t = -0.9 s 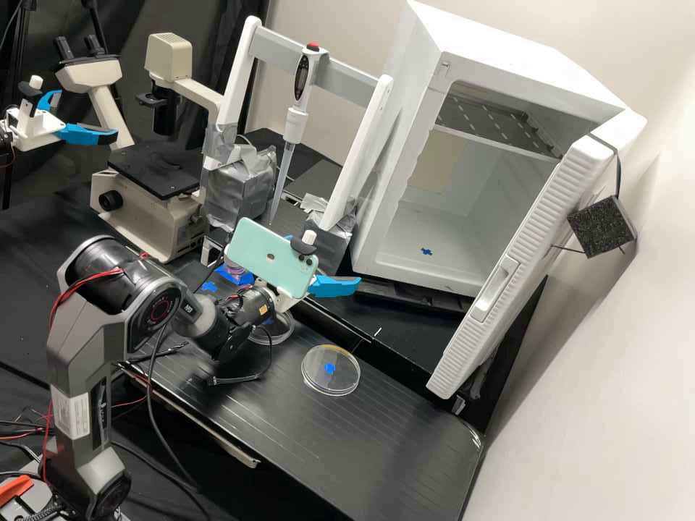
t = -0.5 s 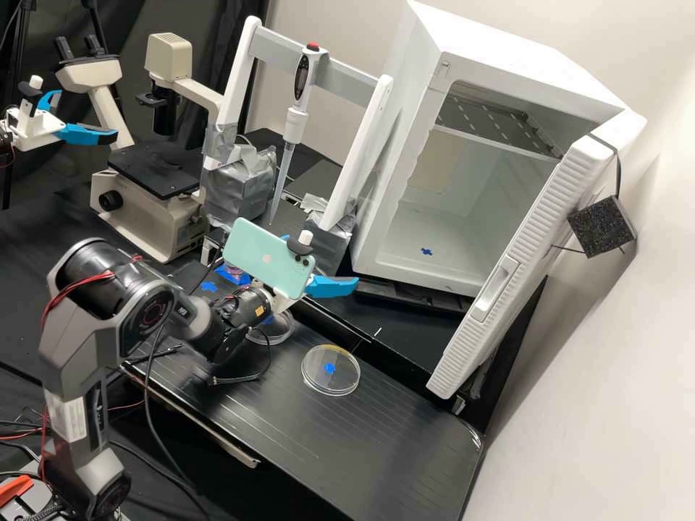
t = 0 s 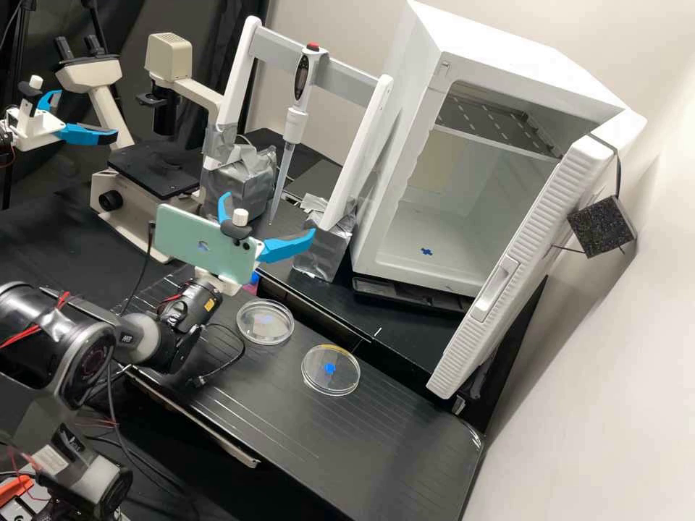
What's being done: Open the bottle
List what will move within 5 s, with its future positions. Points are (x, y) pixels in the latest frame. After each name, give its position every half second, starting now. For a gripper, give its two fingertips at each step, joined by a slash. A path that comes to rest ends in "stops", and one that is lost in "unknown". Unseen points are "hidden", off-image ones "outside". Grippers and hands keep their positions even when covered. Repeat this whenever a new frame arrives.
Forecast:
white bottle cap: hidden (235, 252) (235, 252) (235, 252) (235, 252) (235, 252) (235, 252) (235, 251) (232, 252) (222, 257) (215, 265)
robot's right gripper: (314, 236)/(228, 197) (284, 248)/(198, 219) (250, 238)/(238, 235) (248, 240)/(236, 237) (248, 241)/(236, 238) (248, 241)/(236, 238) (248, 241)/(236, 238) (248, 241)/(236, 238) (253, 234)/(242, 231) (248, 240)/(236, 235) (232, 253)/(219, 249)

